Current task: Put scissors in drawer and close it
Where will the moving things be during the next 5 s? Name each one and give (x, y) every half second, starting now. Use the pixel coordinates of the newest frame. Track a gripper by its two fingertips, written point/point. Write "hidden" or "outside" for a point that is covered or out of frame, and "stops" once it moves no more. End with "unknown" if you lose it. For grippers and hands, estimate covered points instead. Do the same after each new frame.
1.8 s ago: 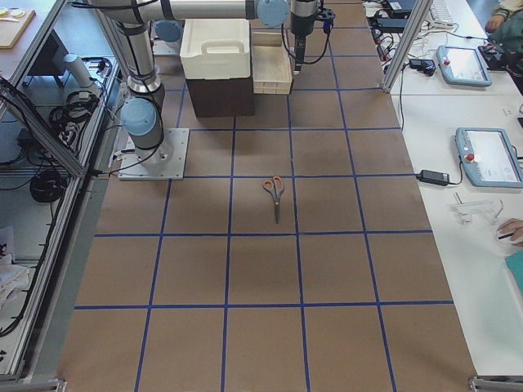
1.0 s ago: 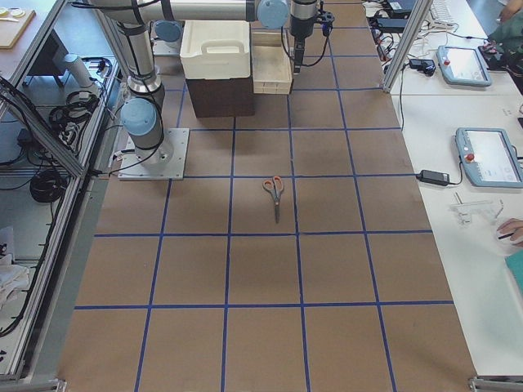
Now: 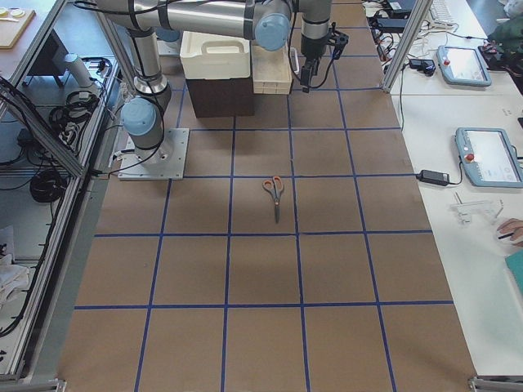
robot's right gripper: (314, 75)/(307, 91) (322, 106)/(301, 117) (316, 136)/(291, 141) (302, 162)/(277, 164) (293, 181)/(270, 182) (289, 198)/(266, 199) (289, 198)/(267, 198) (289, 198)/(268, 199) (290, 195)/(269, 197) (286, 194)/(266, 196) (283, 196)/(268, 197)

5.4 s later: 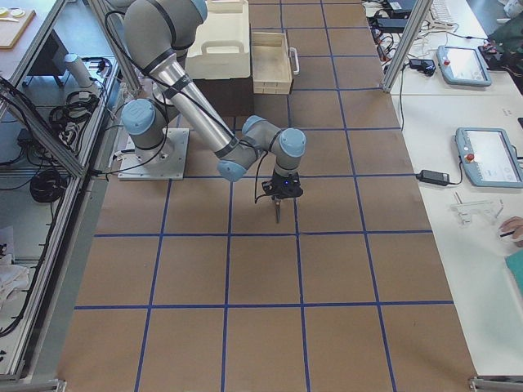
orange-handled scissors: (275, 194) (279, 193) (283, 192) (289, 154) (295, 115) (299, 80) (295, 54) (287, 45) (279, 48) (272, 54) (266, 61)
robot's right gripper: (282, 197)/(272, 198) (282, 197)/(275, 198) (287, 194)/(279, 195) (296, 173)/(288, 174) (304, 129)/(296, 130) (304, 84)/(296, 84) (300, 60)/(293, 61) (291, 46)/(284, 46) (281, 47)/(274, 47) (272, 54)/(266, 54) (267, 61)/(261, 60)

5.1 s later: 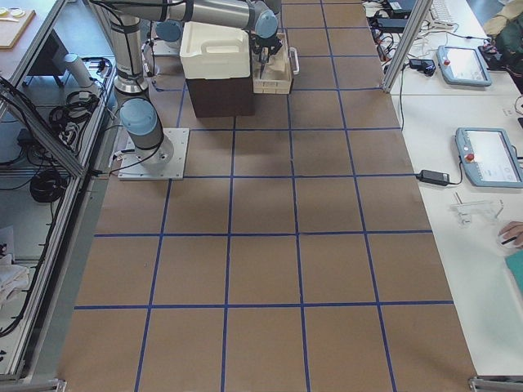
robot's left gripper: outside outside outside outside outside/(294, 9) (304, 19)/(306, 30) (310, 39)/(312, 51) (306, 47)/(307, 59) (301, 46)/(302, 58) (298, 45)/(299, 57) (294, 43)/(295, 55)
robot's right gripper: (267, 61)/(261, 61) (269, 61)/(259, 60) (285, 44)/(264, 44) (300, 40)/(278, 44) (309, 65)/(287, 73) (306, 75)/(290, 88) (298, 64)/(287, 80) (293, 58)/(284, 75) (292, 61)/(284, 77) stops

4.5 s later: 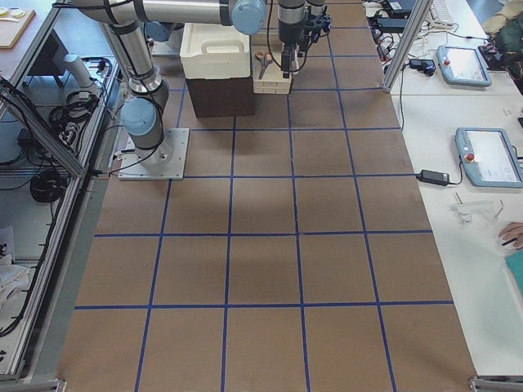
orange-handled scissors: (263, 63) (262, 63) (261, 63) (261, 63) (258, 63) (254, 63) (250, 63) (244, 63) hidden hidden hidden
wooden drawer with white handle: (271, 63) (270, 63) (269, 63) (269, 63) (266, 63) (262, 63) (259, 63) (253, 63) (246, 63) (242, 63) (239, 63)
robot's left gripper: (297, 45)/(299, 57) (294, 43)/(295, 55) (293, 41)/(295, 53) (299, 45)/(302, 57) (294, 48)/(296, 60) (289, 44)/(291, 56) (285, 45)/(287, 56) (279, 44)/(282, 56) (272, 43)/(275, 55) (267, 44)/(271, 57) (262, 42)/(266, 56)

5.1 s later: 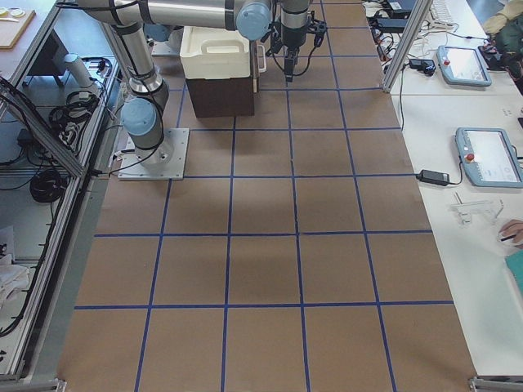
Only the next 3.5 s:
robot's left gripper: (262, 42)/(266, 55) (260, 42)/(265, 56) (259, 42)/(264, 56) (258, 41)/(263, 55) (270, 36)/(277, 47) (297, 15)/(303, 24) outside outside

